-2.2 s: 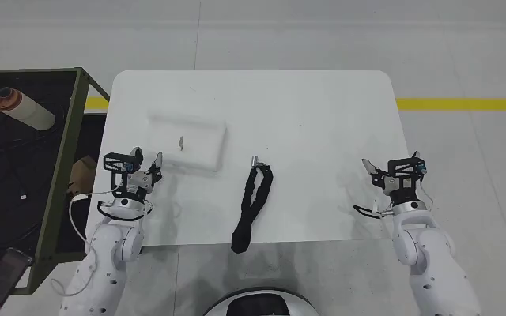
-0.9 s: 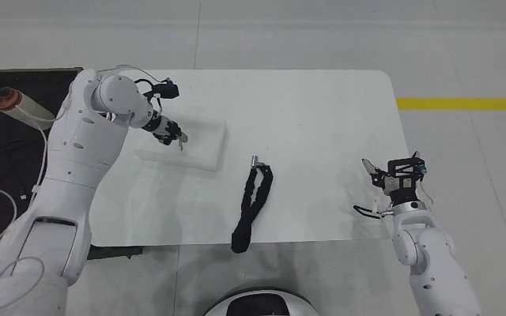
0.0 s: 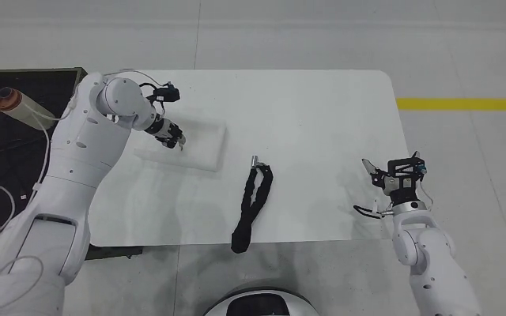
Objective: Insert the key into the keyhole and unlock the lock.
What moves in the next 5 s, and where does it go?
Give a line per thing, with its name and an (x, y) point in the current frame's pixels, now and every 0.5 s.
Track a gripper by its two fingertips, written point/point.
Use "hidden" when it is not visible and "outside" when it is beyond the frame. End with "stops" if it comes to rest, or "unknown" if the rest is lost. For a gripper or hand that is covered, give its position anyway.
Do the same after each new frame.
small silver key: (181, 143) (180, 139) (172, 126) (176, 111) (172, 114) stops
robot's left gripper: (176, 141)/(187, 142) (181, 134)/(181, 134) (171, 121)/(171, 121) (169, 107)/(169, 106) stops
robot's right gripper: (361, 160)/(413, 154) (361, 160)/(413, 153) (361, 160)/(413, 153) (361, 160)/(413, 153) (361, 160)/(413, 154) (300, 176)/(348, 157) (281, 182)/(327, 165) (236, 214)/(277, 188) (217, 195)/(261, 180) (215, 196)/(259, 181) (223, 185)/(267, 181)

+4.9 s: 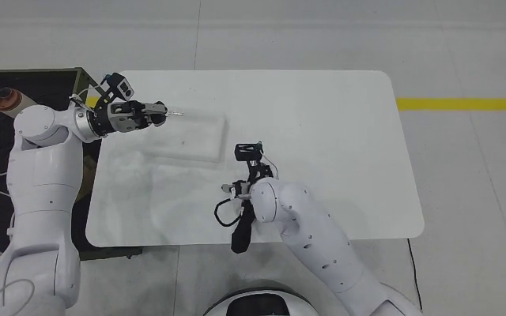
black chain lock with silver cylinder: (252, 204) (252, 203) (252, 202) (251, 202) (251, 201) (255, 200) (263, 199) (269, 191) (269, 157) (276, 151) (287, 146)
robot's right gripper: (221, 188)/(266, 185) (236, 180)/(263, 178) (230, 179)/(269, 171) (236, 176)/(257, 171) (239, 175)/(258, 171) (255, 172)/(256, 172) (278, 167)/(279, 167) (272, 158)/(272, 158) (270, 133)/(270, 133) (275, 138)/(275, 138) (289, 129)/(289, 129)

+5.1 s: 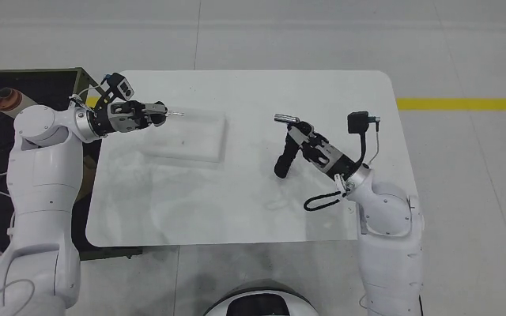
small silver key: (172, 114) (204, 124) (217, 130) (225, 130) (232, 130) (232, 130) (233, 133) (233, 136) (231, 139) (223, 143) (218, 150)
black chain lock with silver cylinder: (289, 145) (263, 161) (267, 164) (263, 165) (259, 165) (262, 162) (263, 162) (264, 161) (265, 162) (265, 167) (260, 176)
robot's left gripper: (168, 109)/(167, 108) (201, 120)/(200, 119) (208, 124)/(208, 124) (223, 124)/(223, 124) (226, 125)/(226, 125) (227, 127)/(227, 126) (226, 129)/(226, 129) (227, 133)/(227, 133) (227, 139)/(227, 139) (213, 144)/(213, 144) (213, 149)/(213, 149)
robot's right gripper: (289, 129)/(289, 129) (273, 138)/(272, 139) (270, 142)/(269, 142) (266, 147)/(266, 147) (261, 148)/(261, 148) (260, 147)/(260, 147) (260, 146)/(260, 146) (260, 146)/(260, 146) (265, 144)/(265, 144) (265, 154)/(265, 154) (258, 159)/(258, 159)

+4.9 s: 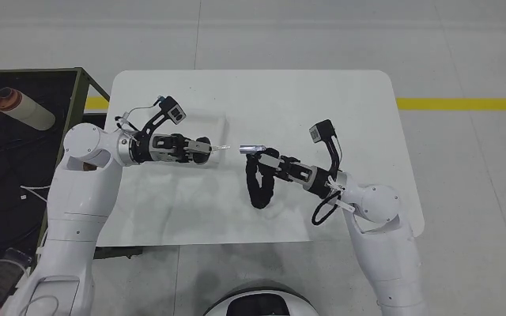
small silver key: (217, 148) (221, 160) (221, 162) (222, 163) (223, 164) (226, 167) (230, 171) (229, 171) (230, 170) (230, 163) (232, 155)
black chain lock with silver cylinder: (260, 175) (259, 182) (259, 185) (256, 186) (253, 187) (252, 188) (252, 189) (254, 184) (254, 184) (255, 183) (258, 179)
robot's left gripper: (212, 148)/(212, 148) (216, 162)/(216, 161) (216, 161)/(216, 161) (217, 162)/(216, 162) (218, 164)/(218, 164) (223, 169)/(223, 169) (228, 175)/(228, 175) (232, 179)/(232, 179) (233, 181)/(233, 181) (230, 168)/(230, 168) (229, 167)/(229, 167)
robot's right gripper: (258, 159)/(258, 159) (257, 167)/(257, 167) (254, 169)/(254, 169) (253, 171)/(253, 171) (249, 173)/(249, 173) (246, 173)/(246, 173) (249, 174)/(249, 174) (250, 168)/(250, 168) (250, 167)/(250, 167) (251, 165)/(251, 165) (252, 161)/(252, 161)

